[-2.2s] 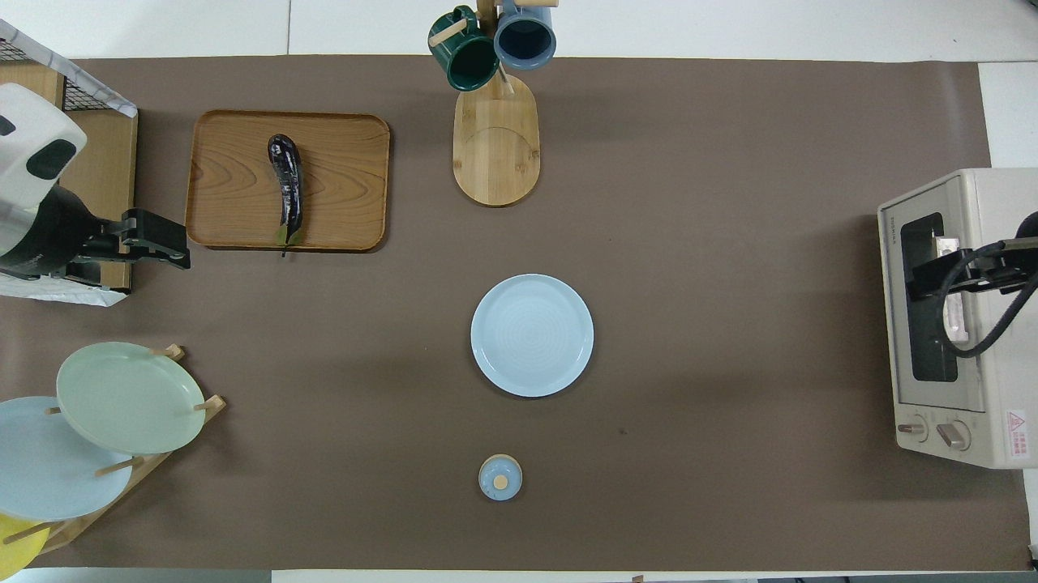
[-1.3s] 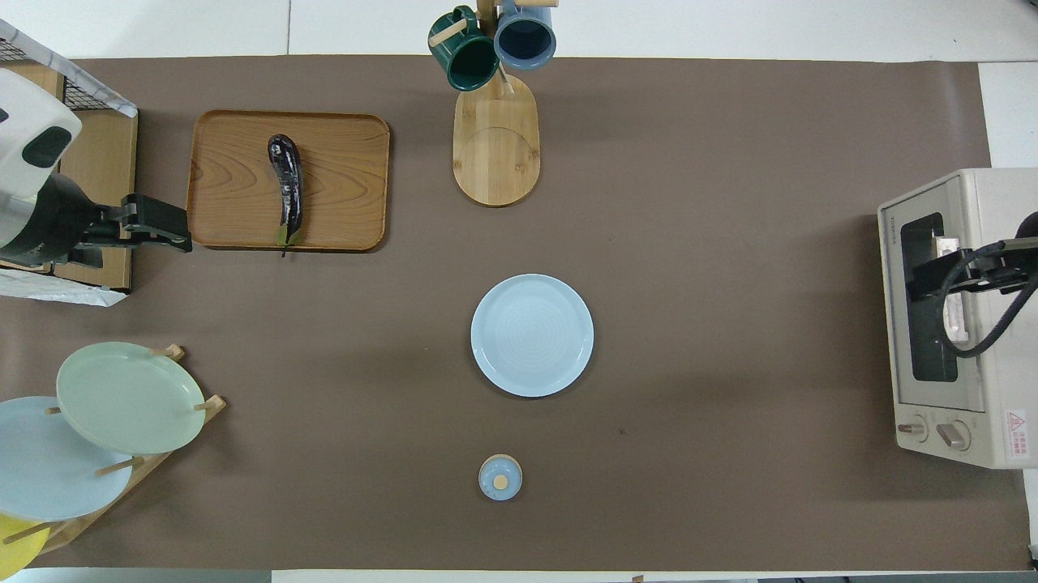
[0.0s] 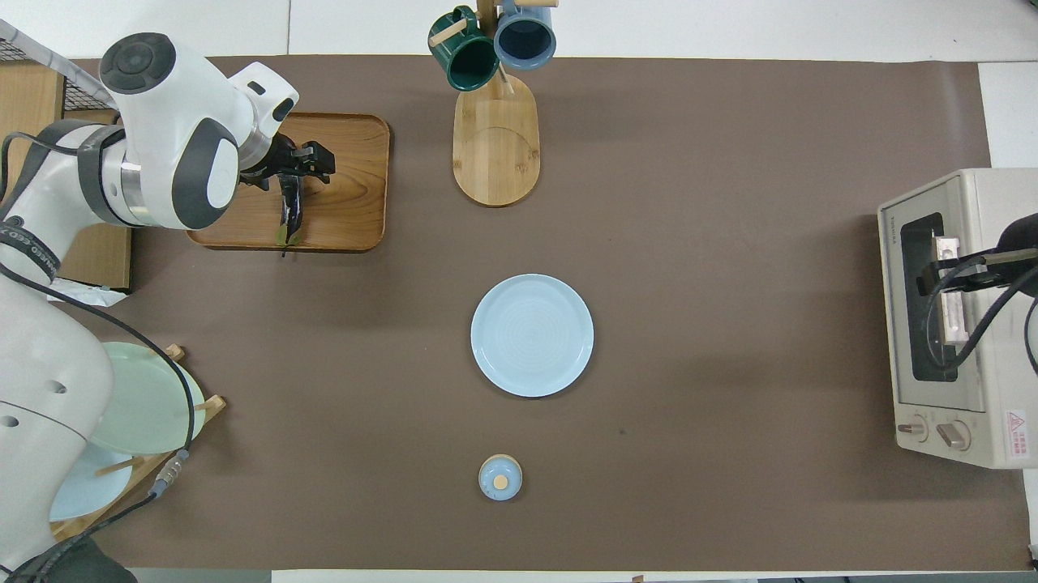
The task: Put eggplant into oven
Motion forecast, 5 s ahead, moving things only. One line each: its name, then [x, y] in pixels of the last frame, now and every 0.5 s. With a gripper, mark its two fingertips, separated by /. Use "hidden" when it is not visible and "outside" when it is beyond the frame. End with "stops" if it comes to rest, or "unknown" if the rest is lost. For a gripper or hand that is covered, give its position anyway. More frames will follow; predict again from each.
dark purple eggplant: [289, 188] [289, 188] [289, 188] [284, 187] [314, 183] [438, 266] [516, 337] [519, 347] [521, 340] [521, 340] hidden
oven door with glass window: [931, 296] [931, 296] [928, 296] [882, 298] [849, 302] [842, 304] stops
robot's left gripper: [321, 174]/[265, 181] [317, 181]/[264, 189] [311, 181]/[266, 188] [296, 183]/[278, 186] [317, 169]/[297, 175] [462, 235]/[441, 241] [529, 332]/[509, 335] [532, 335]/[512, 338] [536, 315]/[492, 325] [395, 223]/[330, 240] [264, 214]/[195, 224]
robot's right gripper: [952, 281]/[921, 285] [959, 287]/[958, 287] [946, 290]/[945, 290] [858, 291]/[857, 291] [788, 293]/[788, 293] [775, 297]/[774, 297] [738, 295]/[737, 295] [751, 287]/[716, 288] [750, 280]/[691, 285] [645, 281]/[581, 285] [485, 322]/[427, 327]

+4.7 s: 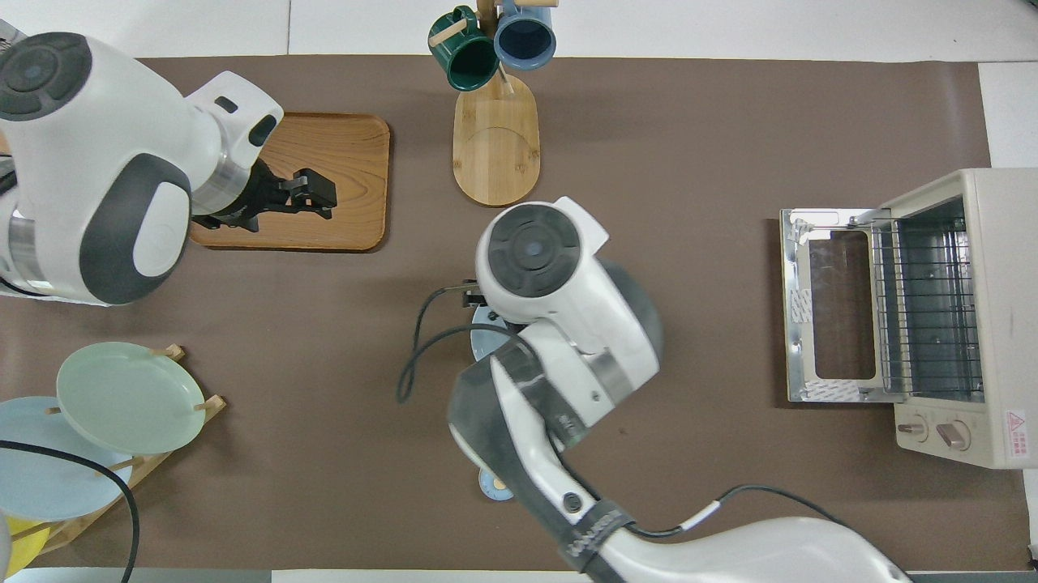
dark purple eggplant: hidden [521, 340] [522, 339] [592, 302] hidden hidden hidden hidden hidden [946, 301] [957, 303]
light blue plate: [532, 335] [532, 335] [533, 333] [584, 300] hidden hidden [924, 282] [918, 286] [924, 288] [926, 288] [934, 288]
robot's left gripper: [322, 207]/[255, 221] [243, 227]/[169, 237] [231, 274]/[152, 282] [194, 266]/[112, 266] [163, 272]/[76, 273] [168, 268]/[81, 268] [176, 270]/[90, 269] [174, 270]/[89, 270] stops
robot's right gripper: [556, 295]/[491, 298] [483, 324]/[433, 329] [480, 335]/[466, 336] [513, 316]/[511, 316] [693, 263]/[691, 264] [835, 285]/[833, 285] [868, 307]/[866, 308] [857, 290]/[826, 302] [765, 290]/[765, 290] [771, 293]/[771, 293] [812, 286]/[811, 286]

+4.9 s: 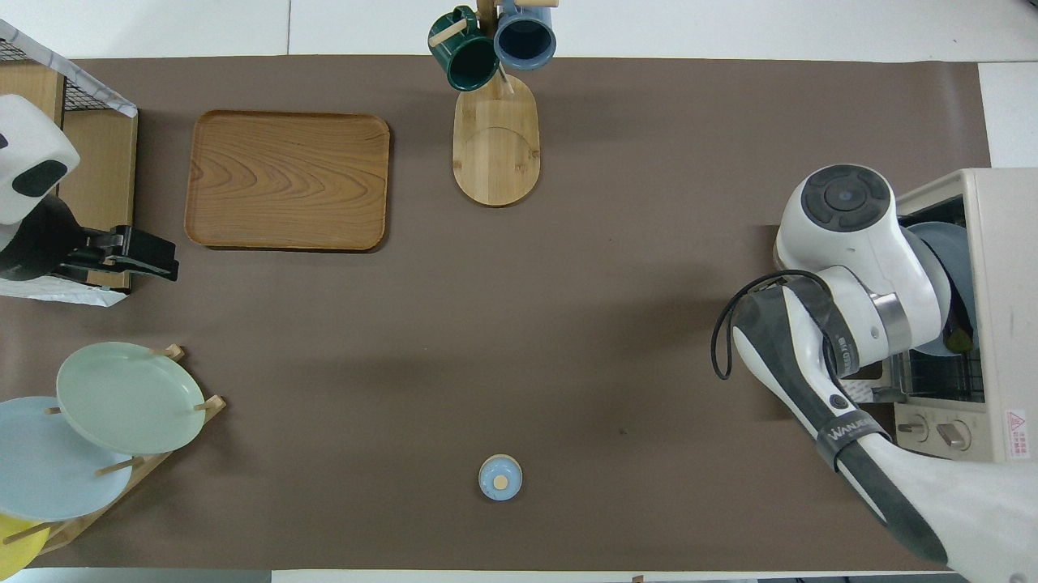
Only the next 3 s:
light blue plate: [934, 288] hidden hidden [957, 291] stops
oven door with glass window: [845, 303] [909, 298] [931, 296] stops
robot's right gripper: [795, 288]/[795, 289] [936, 285]/[935, 285] [935, 301]/[929, 304] [952, 285]/[900, 300] [997, 274]/[914, 292] [1001, 277]/[917, 291] [1007, 275]/[921, 288]

